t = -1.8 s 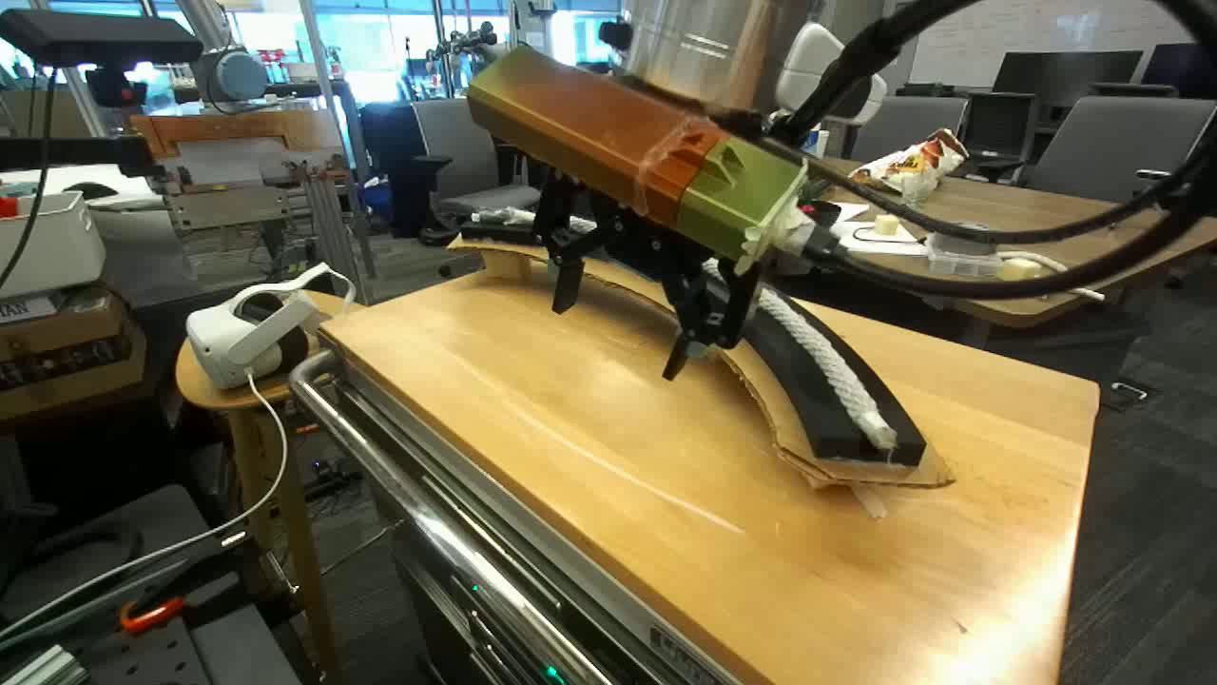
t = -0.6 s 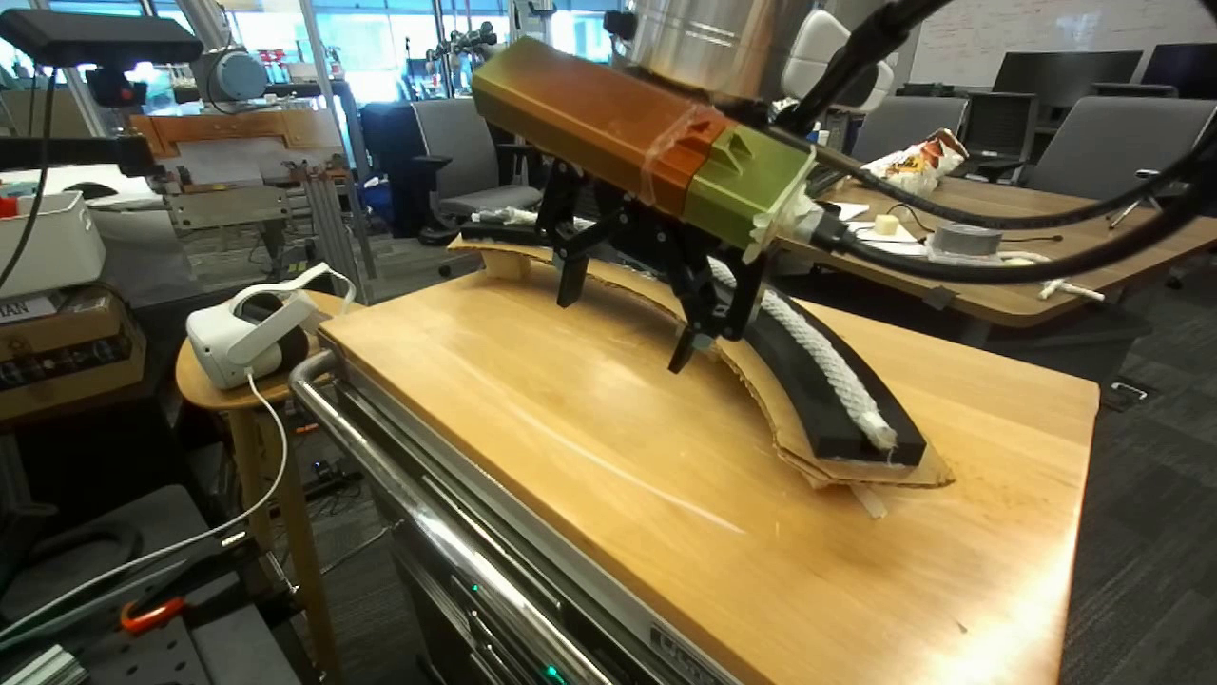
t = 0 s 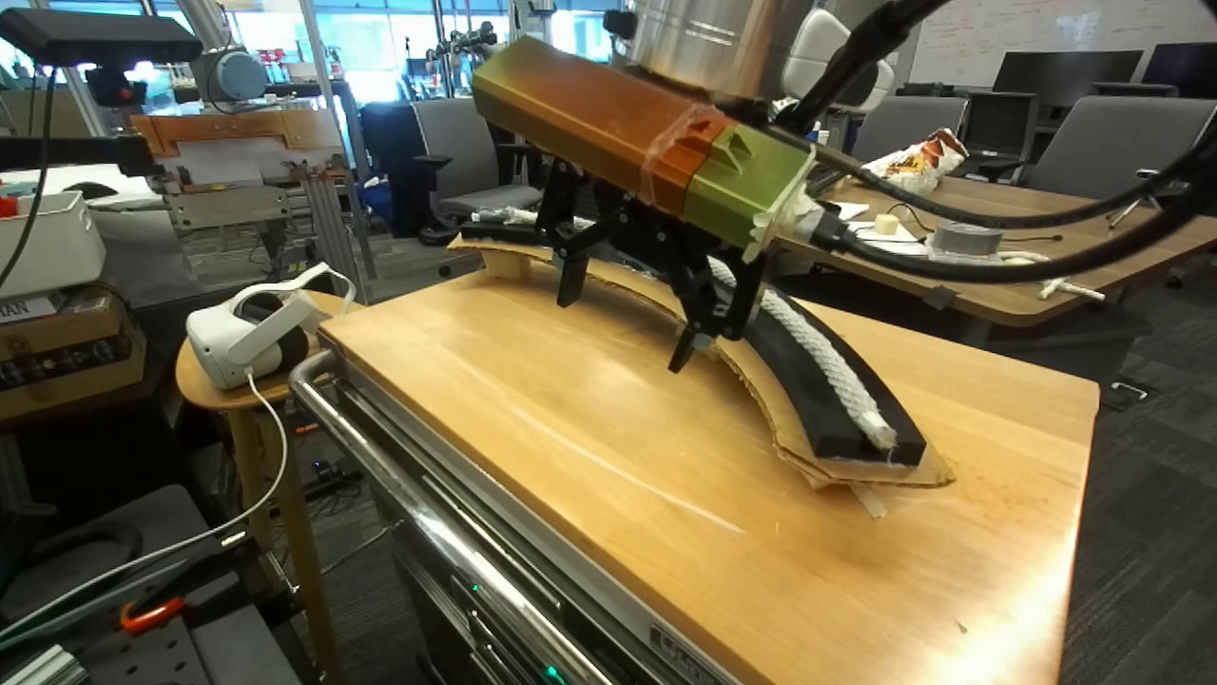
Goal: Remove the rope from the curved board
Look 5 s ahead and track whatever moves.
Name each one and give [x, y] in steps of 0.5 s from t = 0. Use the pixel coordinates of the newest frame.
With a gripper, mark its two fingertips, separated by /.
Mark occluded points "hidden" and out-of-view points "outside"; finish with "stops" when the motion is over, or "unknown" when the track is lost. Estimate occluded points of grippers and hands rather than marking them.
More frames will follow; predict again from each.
gripper: [675, 369]/[571, 311] [676, 354]/[570, 304] [624, 173]/[530, 164] [614, 163]/[525, 157] [580, 75]/[494, 65] [575, 65]/[495, 54] [607, 115]/[540, 125] [610, 172]/[549, 182] [610, 180]/[551, 191] [612, 219]/[560, 228] [605, 233]/[585, 237]

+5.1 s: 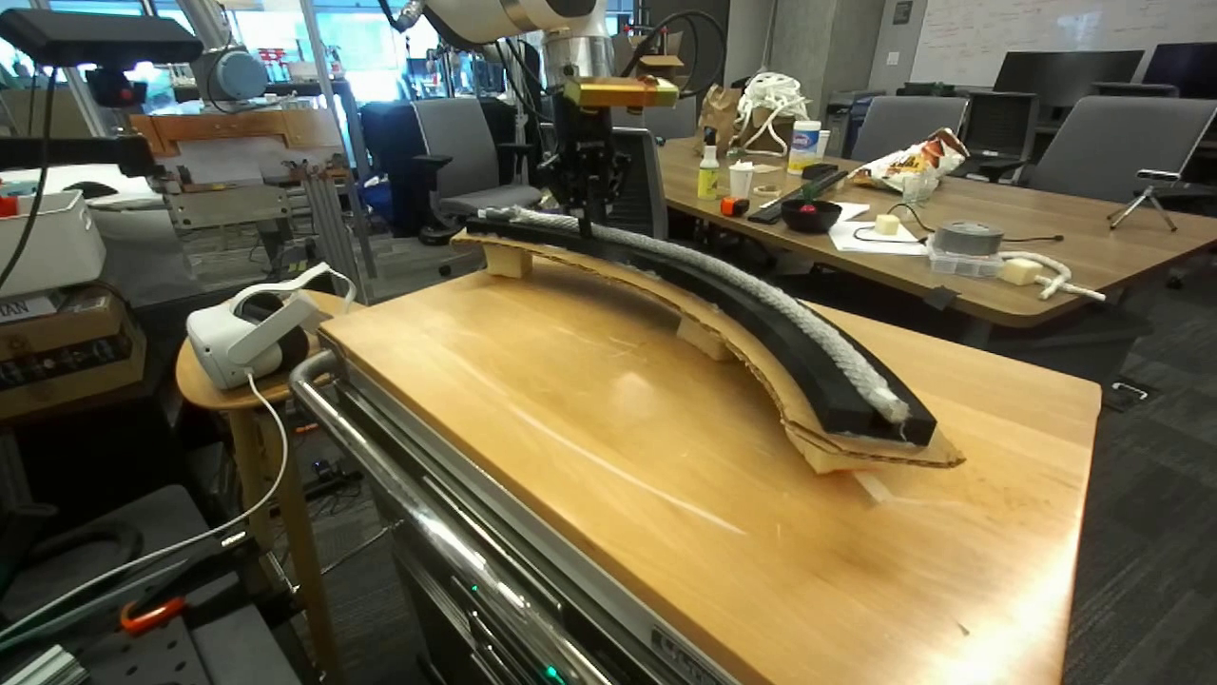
white braided rope: [738, 280] [731, 285] [712, 291] [693, 301] [683, 321] stops
gripper: [603, 234]/[587, 237] [592, 236]/[586, 237] [576, 213]/[568, 214] [495, 250]/[486, 248] [503, 297]/[488, 295] [544, 263]/[477, 269] [547, 235]/[449, 252] [550, 147]/[471, 168] [588, 149]/[515, 178] [756, 279]/[659, 315] [771, 327]/[672, 361]

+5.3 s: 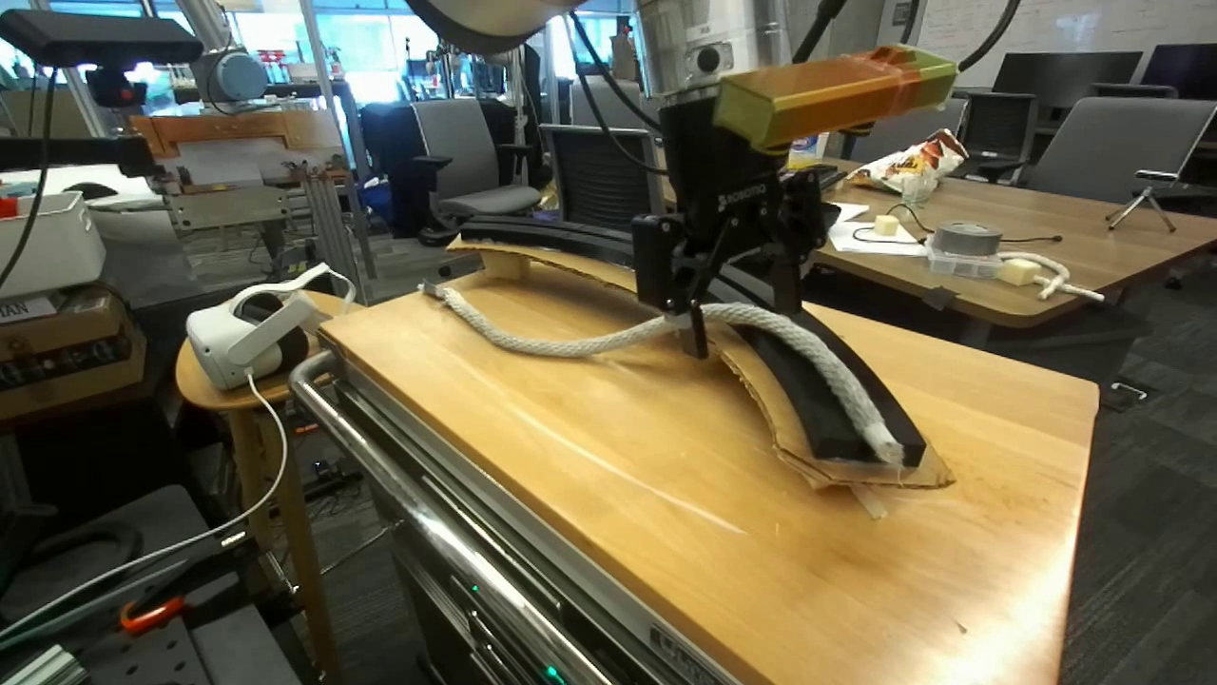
white braided rope: [685, 323] [685, 323] [685, 323] [685, 324] [685, 325] [690, 327] [647, 343] [620, 351] stops
gripper: [786, 315]/[701, 356] [790, 324]/[697, 353] [809, 305]/[715, 334] [833, 319]/[744, 343] [820, 352]/[783, 360] [809, 361]/[797, 362] [743, 363]/[728, 361] [654, 376]/[641, 371] [743, 384]/[689, 380] [832, 387]/[682, 384] [818, 386]/[670, 383]

